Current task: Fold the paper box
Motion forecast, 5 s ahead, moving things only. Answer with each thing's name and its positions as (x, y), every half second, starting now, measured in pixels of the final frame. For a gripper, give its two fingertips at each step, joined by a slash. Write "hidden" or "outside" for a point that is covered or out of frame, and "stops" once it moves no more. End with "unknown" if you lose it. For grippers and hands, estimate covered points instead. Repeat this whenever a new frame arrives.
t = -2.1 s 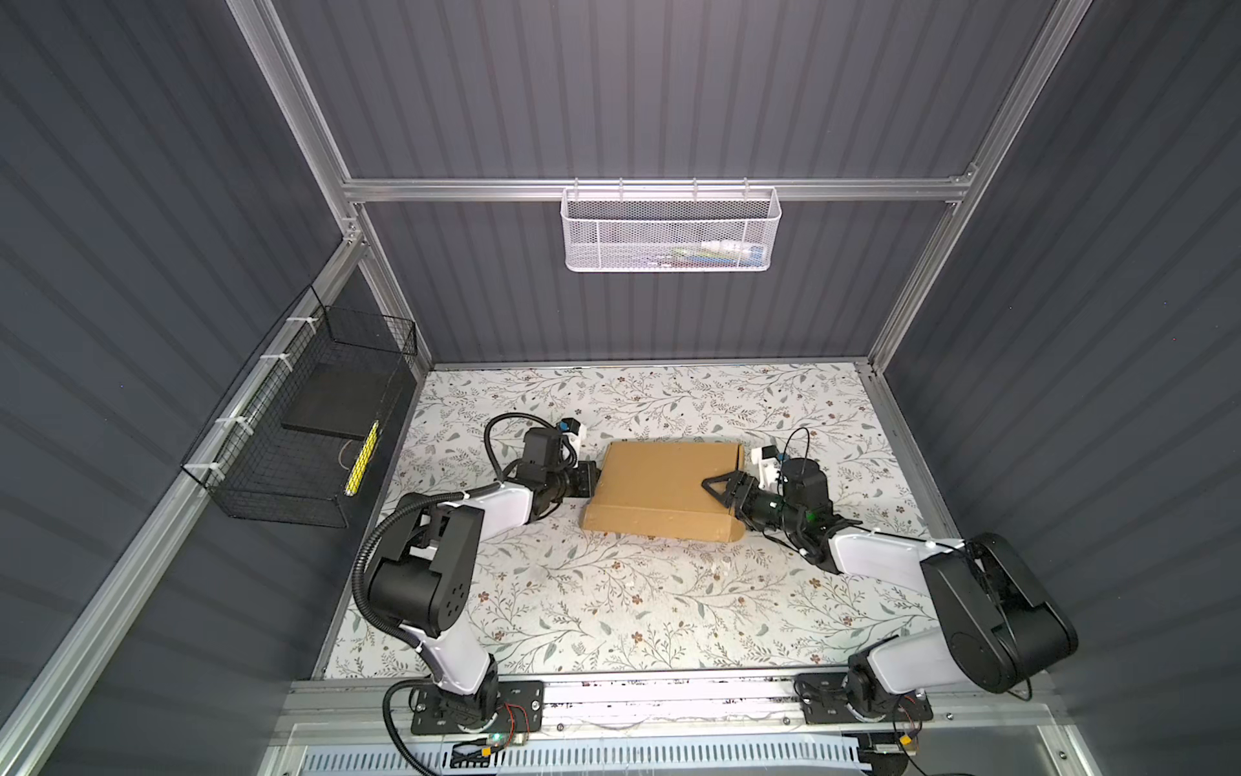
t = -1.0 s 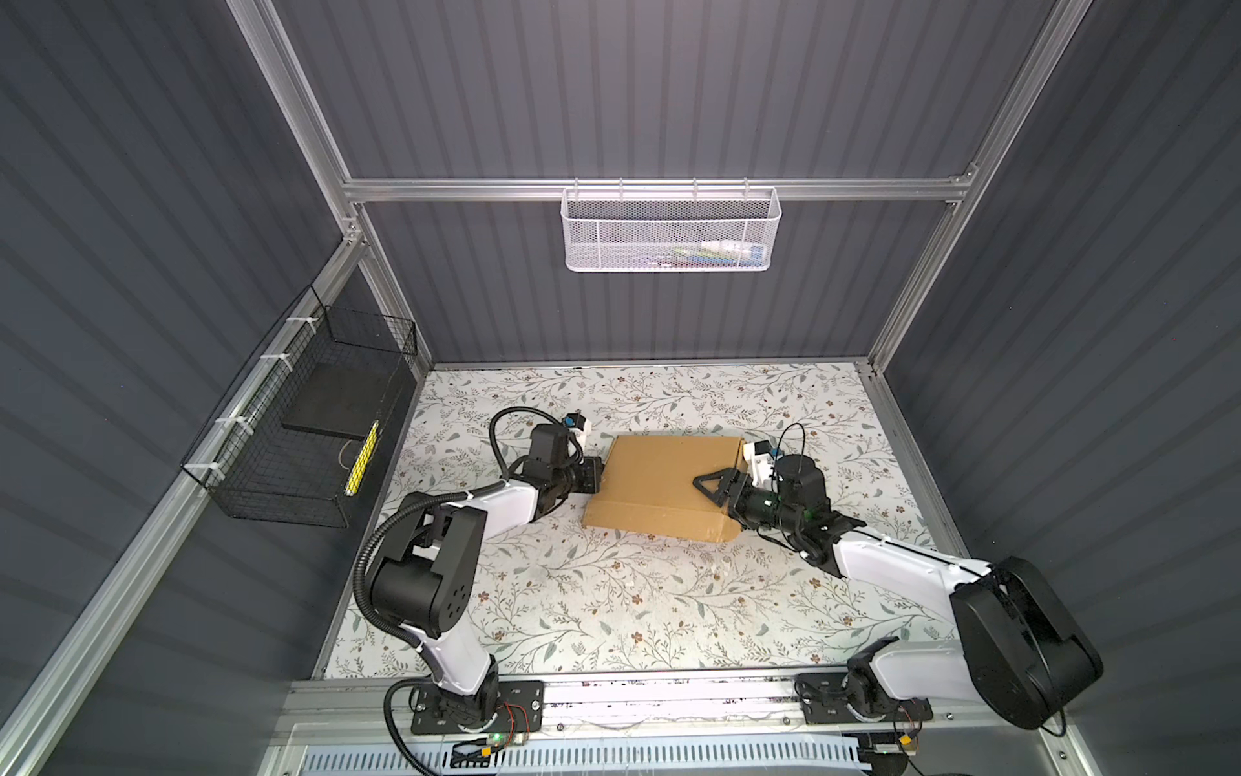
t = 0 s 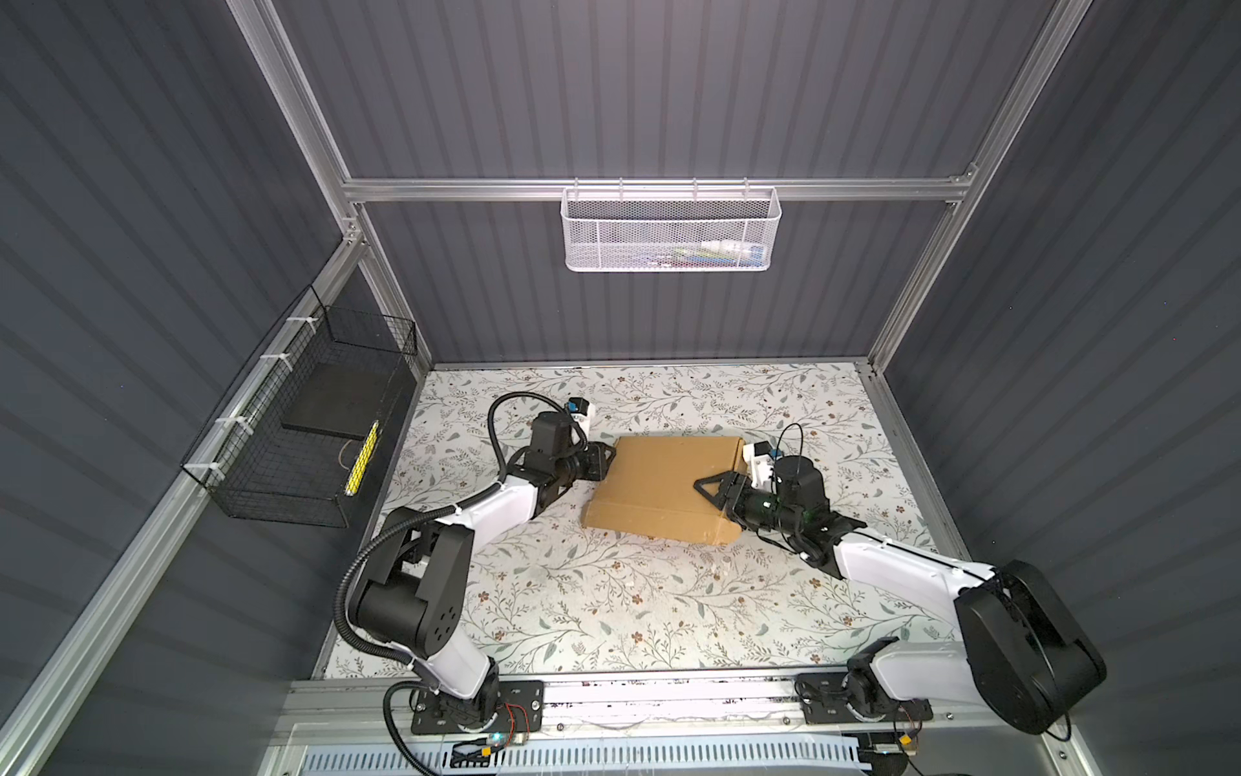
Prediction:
brown cardboard box: (667, 487) (692, 474) (709, 457) (717, 444) (713, 441) (708, 440) (705, 438) stops
robot's left gripper: (599, 450)/(613, 450) (567, 414)/(589, 414) (571, 429)/(598, 429) (586, 440)/(614, 439) (605, 433)/(624, 436) (618, 431)/(625, 429) (635, 429)/(635, 423) (643, 431)/(642, 424) stops
robot's right gripper: (696, 484)/(709, 495) (720, 466)/(734, 475) (738, 450)/(750, 460) (749, 437)/(758, 445) (749, 436)/(755, 442) (747, 435)/(751, 439) stops

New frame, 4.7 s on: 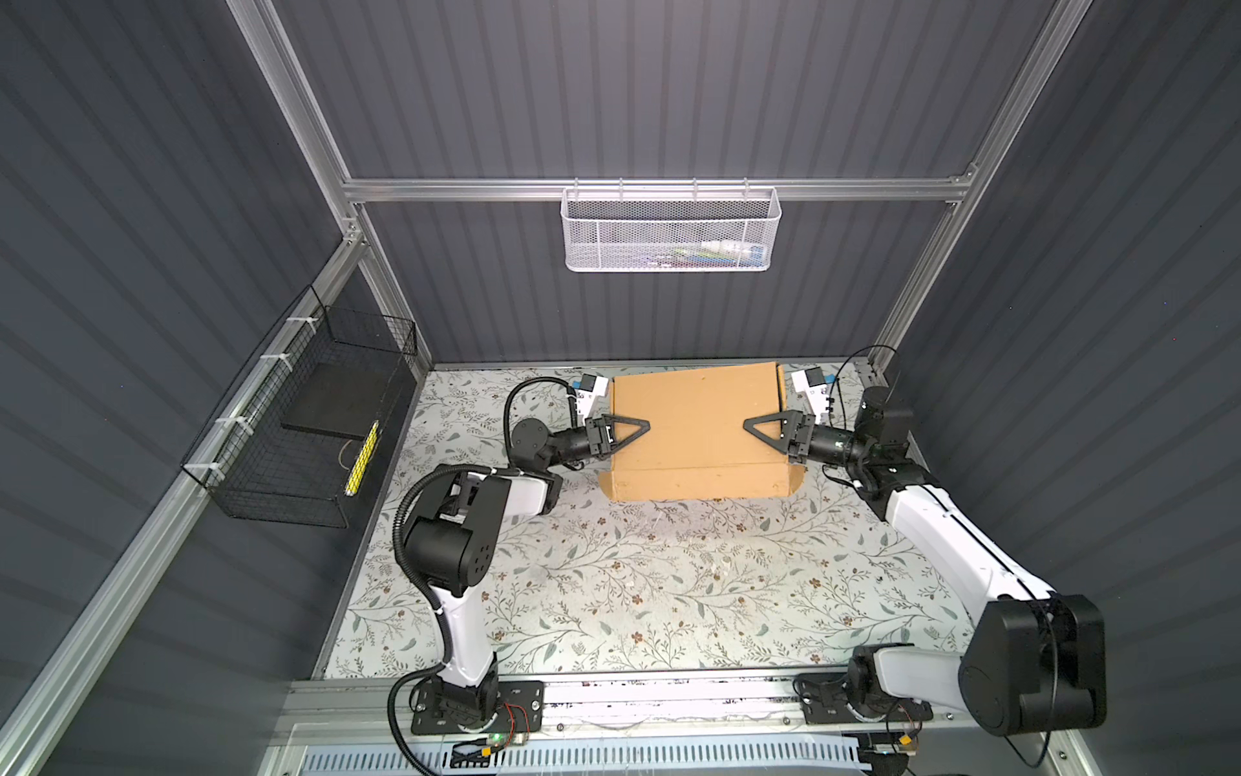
brown cardboard box: (700, 433) (700, 431) (698, 431) (692, 431) (680, 420) (670, 408) (667, 406) (665, 409) (666, 428) (660, 445) (645, 448)
robot's left gripper: (651, 430)/(650, 426) (652, 426)/(650, 422) (652, 425)/(650, 421) (645, 423)/(643, 419) (631, 419)/(629, 413) (624, 416)/(621, 404) (623, 423)/(618, 405) (620, 427)/(616, 407) (616, 442)/(616, 421) (607, 457)/(608, 435) (587, 455)/(590, 431)
robot's right gripper: (743, 428)/(747, 432) (743, 428)/(747, 432) (743, 427)/(748, 432) (751, 426)/(757, 432) (776, 430)/(784, 434) (781, 428)/(798, 427) (767, 440)/(789, 430) (758, 450)/(781, 433) (741, 470)/(762, 446) (730, 487)/(750, 458) (723, 497)/(742, 464)

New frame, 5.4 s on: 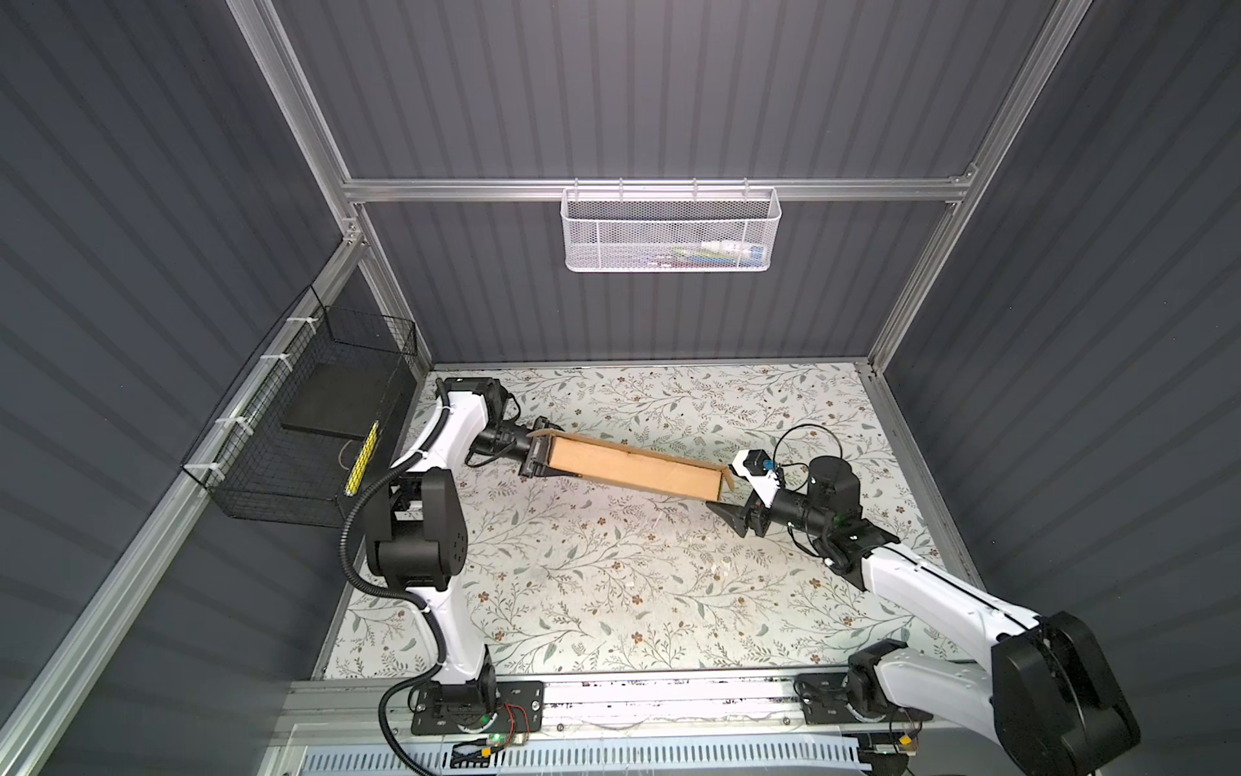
robot's right gripper: (708, 503)/(726, 468) (701, 507)/(718, 471) (699, 506)/(717, 467) (700, 502)/(719, 461) (697, 497)/(715, 453) (685, 497)/(700, 452) (672, 499)/(686, 453) (668, 496)/(681, 455) stops

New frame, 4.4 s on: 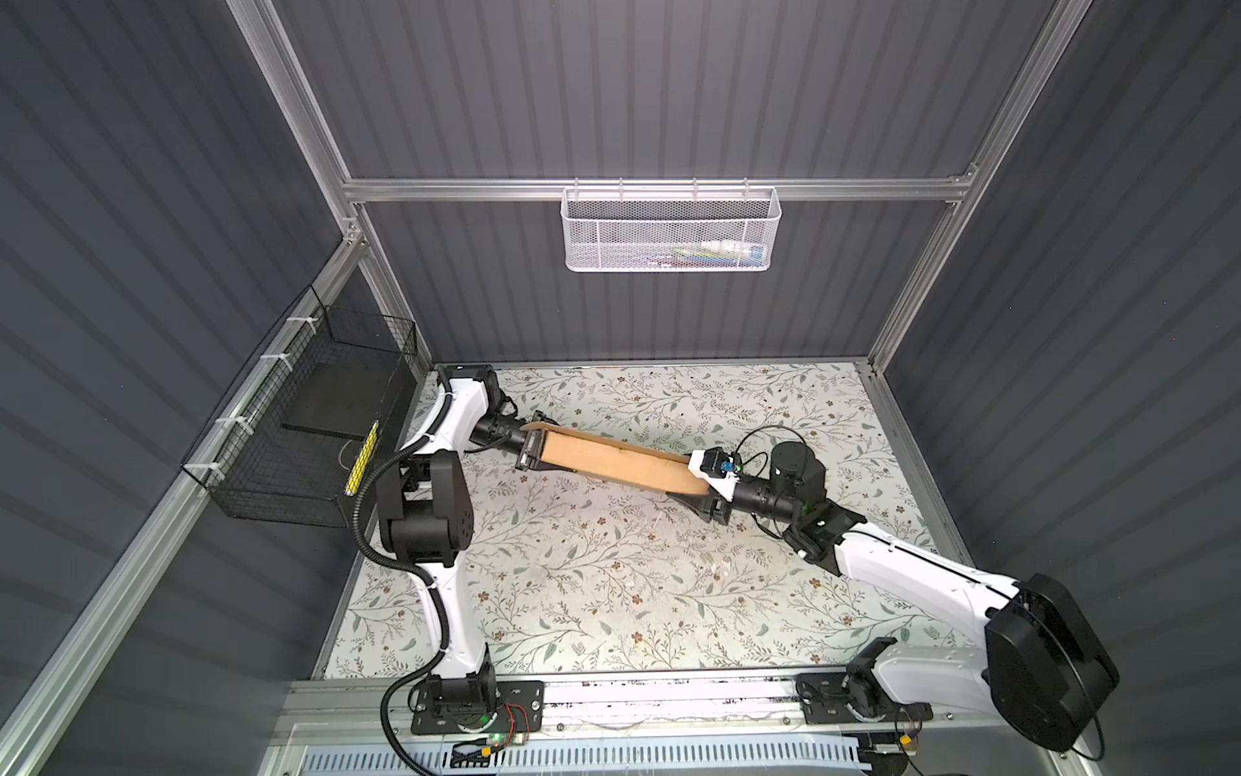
brown cardboard box: (622, 460) (622, 459) (622, 458) (624, 459) (627, 464) (643, 465) (661, 464) (664, 467) (660, 473) (651, 478) (650, 480)
robot's left gripper: (577, 470)/(585, 447) (577, 470)/(585, 445) (576, 471)/(586, 442) (572, 470)/(583, 440) (568, 471)/(579, 441) (551, 466)/(561, 436) (535, 458)/(547, 430) (513, 436)/(525, 409) (524, 418)/(542, 399) (542, 432)/(561, 423) (557, 445)/(577, 443)
robot's right gripper: (668, 493)/(679, 459) (668, 492)/(677, 461) (669, 491)/(678, 461) (670, 489)/(679, 461) (674, 492)/(682, 466) (684, 490)/(693, 467) (698, 487)/(710, 467) (701, 490)/(713, 470) (697, 493)/(708, 473) (689, 495)/(696, 474) (687, 498)/(694, 477)

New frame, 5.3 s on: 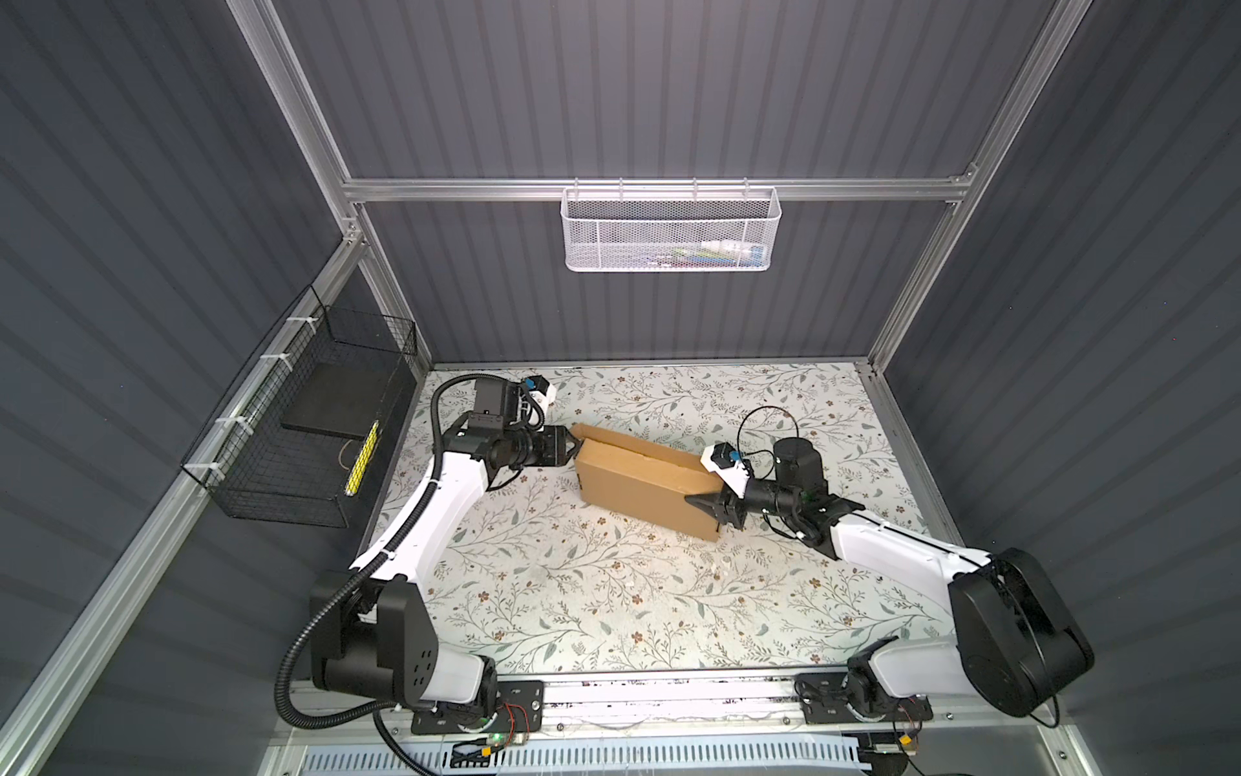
robot's left gripper: (558, 445)/(577, 445) (558, 440)/(574, 441) (565, 439)/(578, 440) (571, 436)/(578, 437) (576, 434)/(579, 434) (578, 433)/(579, 433) (579, 430)/(580, 430) (580, 430)/(580, 430) (581, 430)/(582, 430) (580, 431)/(580, 431) (576, 439)/(576, 439)

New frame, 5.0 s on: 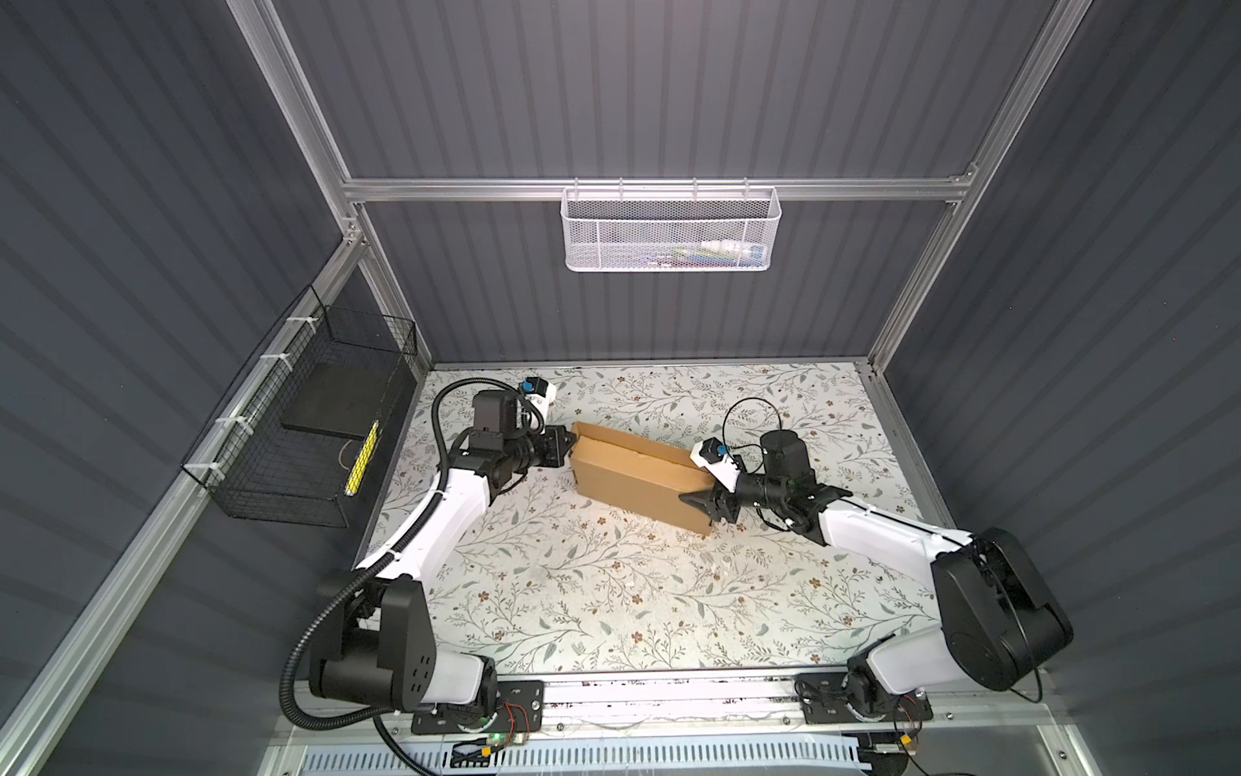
robot's right gripper: (681, 497)/(689, 474) (681, 497)/(690, 472) (680, 489)/(694, 463) (690, 487)/(708, 461) (703, 486)/(725, 461) (735, 470)/(759, 450) (738, 438)/(761, 433) (716, 458)/(735, 458) stops

